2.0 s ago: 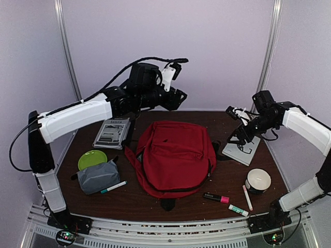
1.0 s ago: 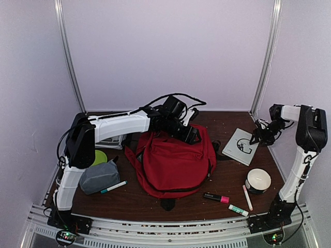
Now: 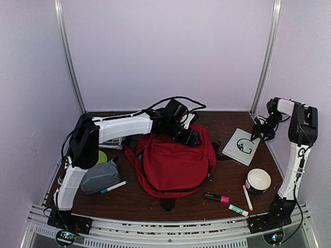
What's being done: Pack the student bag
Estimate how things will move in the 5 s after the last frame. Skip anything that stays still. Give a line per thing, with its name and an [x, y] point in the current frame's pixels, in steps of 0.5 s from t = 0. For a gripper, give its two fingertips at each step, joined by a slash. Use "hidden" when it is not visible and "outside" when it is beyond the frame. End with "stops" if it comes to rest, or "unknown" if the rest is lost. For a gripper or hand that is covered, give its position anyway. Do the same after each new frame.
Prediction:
red backpack: [174, 158] [174, 158] [174, 158] [168, 159] [158, 160] stops
pale book with large G: [241, 147] [241, 147] [241, 147] [240, 147] [239, 147] [239, 147] [238, 147] [237, 147] [237, 147] [237, 147] [227, 148]
left gripper: [202, 143]/[198, 134] [209, 142]/[205, 133] [216, 145]/[212, 137] [212, 147]/[210, 140] [200, 143]/[198, 136] [211, 140]/[206, 130] [210, 148]/[205, 137] [207, 144]/[202, 135] [204, 144]/[201, 134] [201, 142]/[199, 134] [203, 139]/[198, 130]
right gripper: [251, 140]/[263, 141] [250, 143]/[262, 143] [251, 146]/[263, 144] [244, 145]/[254, 142] [232, 144]/[237, 141] [252, 139]/[266, 137] [245, 143]/[257, 140] [240, 143]/[252, 139] [240, 140]/[253, 141] [241, 137]/[255, 144] [227, 136]/[241, 141]

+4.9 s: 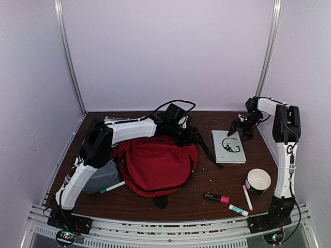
pale book with large G: [229, 147] [219, 151] [215, 154] [212, 154] [211, 154] [209, 150] [208, 148] [211, 145] [213, 142] [218, 132] [217, 128]
left gripper: [202, 141]/[198, 131] [207, 130]/[199, 121] [212, 142]/[205, 132] [204, 148]/[199, 137] [205, 147]/[200, 137] [204, 146]/[199, 137] [203, 144]/[197, 136] [204, 143]/[198, 136] [205, 142]/[199, 136] [204, 125]/[201, 124] [204, 126]/[200, 127]
right gripper: [228, 135]/[242, 141] [220, 143]/[232, 145] [220, 149]/[231, 151] [218, 150]/[229, 152] [217, 150]/[228, 152] [217, 140]/[226, 144] [216, 138]/[225, 142] [217, 138]/[226, 141] [217, 138]/[227, 140] [222, 131]/[228, 132] [223, 128]/[227, 129]

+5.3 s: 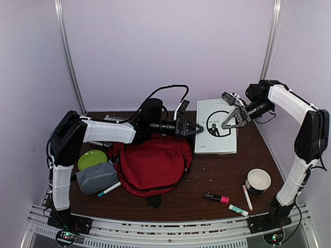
pale book with large G: [216, 127] [214, 125] [212, 125] [189, 129] [150, 134] [119, 159] [106, 175] [106, 178] [120, 183] [136, 186] [150, 179]
left gripper: [203, 129]/[200, 129] [202, 129]/[199, 130] [201, 130]/[198, 131] [177, 133]/[175, 134] [140, 137]/[138, 138] [109, 163]/[107, 164] [96, 179]/[94, 181] [96, 182]/[94, 183] [108, 187]/[106, 188] [123, 189]/[121, 190] [138, 180]/[136, 181]
right gripper: [222, 127]/[227, 127] [220, 124]/[225, 125] [219, 123]/[225, 125] [215, 127]/[225, 130] [210, 136]/[224, 139] [186, 167]/[197, 167] [168, 184]/[175, 184] [161, 179]/[168, 180] [161, 147]/[165, 149] [161, 123]/[164, 124] [169, 132]/[172, 133]

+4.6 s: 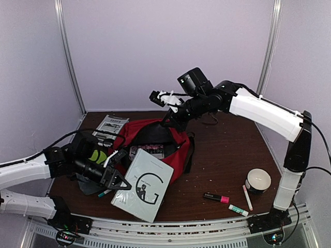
red backpack: [153, 156] [156, 154] [156, 154] [162, 160] [162, 160] [161, 160] [161, 160] [162, 160] stops
pale book with large G: [143, 185] [152, 177] [147, 173] [153, 162] [155, 158] [156, 155] [156, 154] [155, 156] [156, 153] [160, 147] [163, 143]
left gripper: [131, 187]/[129, 188] [141, 177]/[138, 179] [135, 172]/[132, 173] [143, 160]/[141, 162] [145, 156]/[143, 158] [146, 152]/[144, 154] [144, 152]/[141, 155] [136, 169]/[133, 168] [139, 180]/[136, 175] [150, 172]/[150, 167] [152, 168]/[155, 163]
right gripper: [162, 123]/[164, 125] [172, 135]/[175, 136] [172, 136]/[175, 138] [171, 136]/[174, 138] [173, 138]/[176, 140] [175, 140]/[177, 141] [176, 140]/[178, 142] [174, 138]/[177, 140] [173, 136]/[176, 137] [175, 137]/[178, 139] [181, 135]/[184, 136]

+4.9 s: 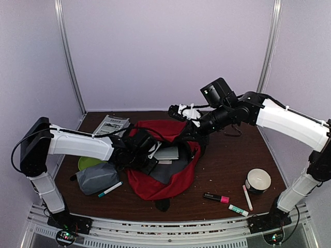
red backpack: [162, 160] [173, 155] [179, 157] stops
pale book with large G: [162, 143] [167, 144] [171, 146] hidden hidden hidden hidden hidden hidden hidden hidden
grey ianra magazine: [109, 131] [109, 131] [109, 131] [109, 131] [109, 131] [109, 131] [109, 131] [112, 132] [118, 133] [124, 134] [124, 134]
left gripper: [154, 167]/[158, 162] [136, 173]/[139, 168] [145, 158]/[148, 151] [153, 141]/[155, 134] [125, 115]/[124, 109] [98, 115]/[97, 108] [97, 118]/[96, 111] [104, 121]/[101, 115] [113, 126]/[108, 124] [121, 131]/[113, 132] [121, 133]/[112, 134]
right gripper: [178, 138]/[180, 139] [203, 113]/[205, 114] [211, 127]/[213, 129] [203, 142]/[211, 146] [189, 127]/[195, 119] [152, 131]/[160, 129] [135, 135]/[141, 131] [128, 136]/[133, 129] [129, 136]/[134, 135] [129, 136]/[136, 141] [132, 136]/[136, 141]

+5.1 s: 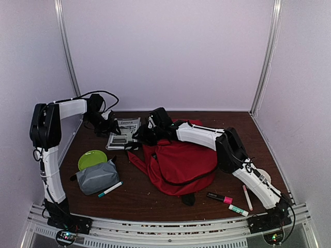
grey ianra magazine: [124, 134] [124, 134] [124, 134] [123, 133] [117, 123] [125, 101] [145, 101] [145, 100] [145, 102] [146, 104] [140, 108]
left gripper: [121, 134]/[112, 135] [121, 135]/[111, 136] [120, 137]/[110, 138] [120, 137]/[110, 138] [111, 122]/[104, 117] [105, 116]/[98, 107] [125, 110]/[116, 114] [134, 113]/[128, 116] [136, 111]/[133, 113] [136, 114]/[133, 115] [127, 119]/[124, 120]
right gripper: [132, 136]/[136, 142] [132, 137]/[136, 142] [131, 138]/[135, 142] [132, 139]/[135, 142] [128, 129]/[130, 132] [139, 108]/[141, 110] [161, 107]/[163, 109] [161, 106]/[163, 107] [163, 108]/[166, 110] [167, 109]/[171, 113] [188, 119]/[194, 112]

